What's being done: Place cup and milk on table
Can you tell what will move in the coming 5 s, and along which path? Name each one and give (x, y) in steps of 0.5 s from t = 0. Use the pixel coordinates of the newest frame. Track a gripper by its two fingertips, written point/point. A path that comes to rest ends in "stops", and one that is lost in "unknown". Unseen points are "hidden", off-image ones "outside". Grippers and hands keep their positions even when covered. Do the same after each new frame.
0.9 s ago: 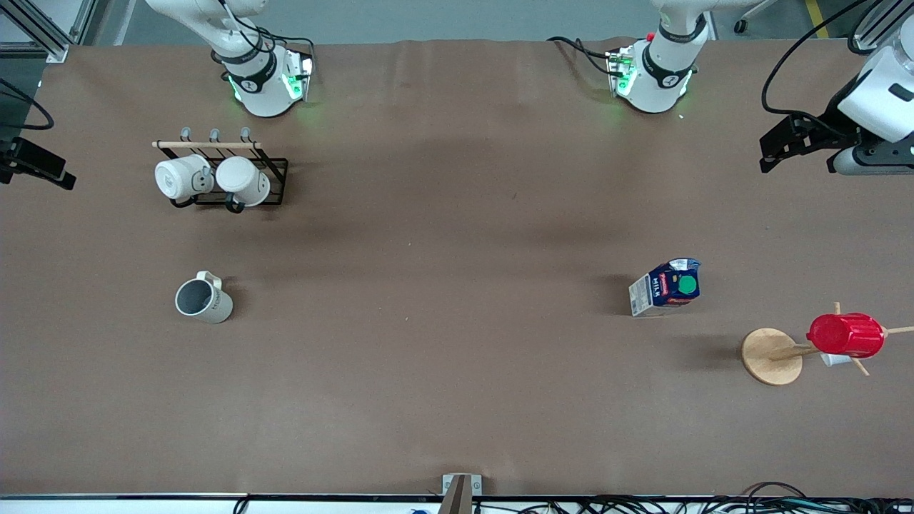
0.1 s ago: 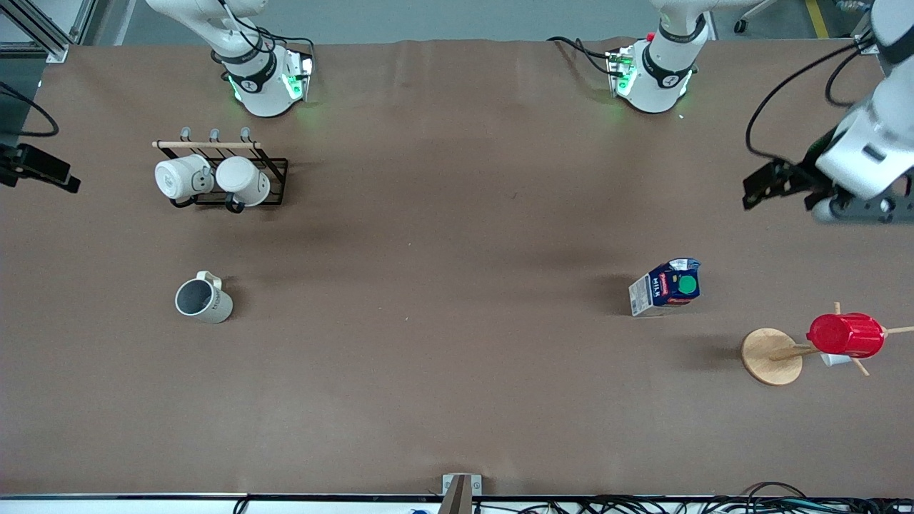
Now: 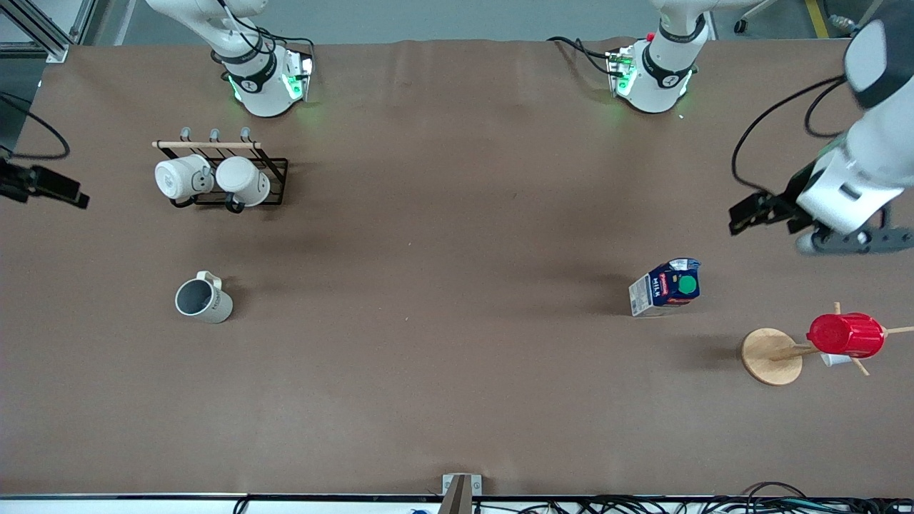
grey cup: (204, 298) (204, 298) (204, 298) (204, 298) (206, 296) (232, 289) (375, 259) (456, 268) (473, 271) stops
blue milk carton: (664, 287) (664, 287) (664, 287) (664, 287) (668, 293) (671, 299) (664, 301) (635, 293) (633, 294) (633, 294) (610, 290)
robot's left gripper: (733, 230)/(787, 229) (693, 273)/(737, 267) (663, 288)/(705, 284) (666, 288)/(689, 286) (673, 293)/(688, 292) (677, 296)/(691, 295) (670, 298)/(686, 297) (637, 288)/(653, 287) (634, 287)/(650, 286) (634, 287)/(650, 285) (620, 283)/(637, 281)
robot's right gripper: (32, 195)/(87, 200) (106, 268)/(151, 268) (149, 292)/(189, 292) (164, 297)/(197, 297) (179, 301)/(183, 302) (209, 288)/(211, 288) (354, 257)/(357, 257) (438, 267)/(440, 267) (455, 270)/(457, 270) (446, 271)/(469, 270) (355, 248)/(402, 259)

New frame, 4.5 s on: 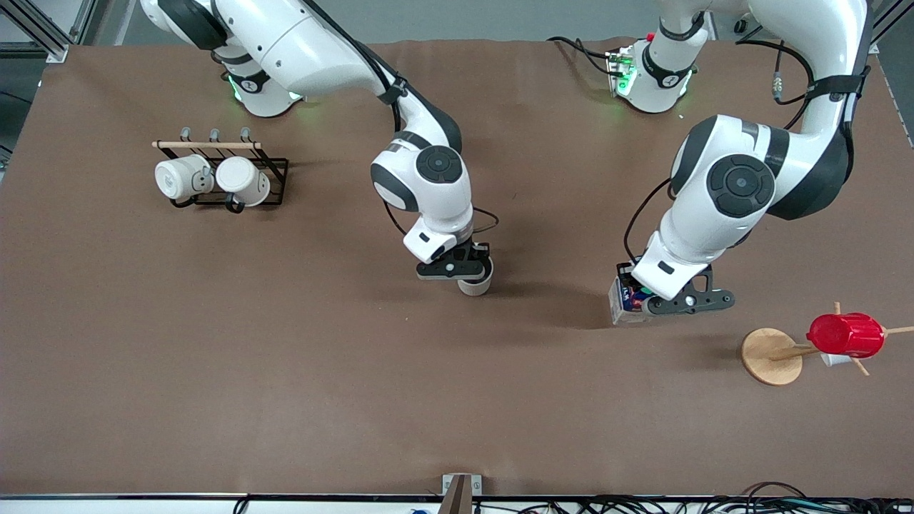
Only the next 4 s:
blue milk carton: (633, 294) (610, 290) (588, 285) (563, 279) (528, 265) (517, 264) stops
robot's left gripper: (634, 287)/(650, 285) (621, 283)/(637, 281) (593, 275)/(609, 273) (552, 265)/(568, 262) (521, 258)/(536, 256) (507, 256)/(524, 254) (502, 258)/(527, 255) (517, 273)/(561, 265) (622, 264)/(676, 256)
robot's right gripper: (447, 271)/(469, 270) (356, 248)/(403, 258) (158, 219)/(211, 241) (25, 185)/(81, 198) stops

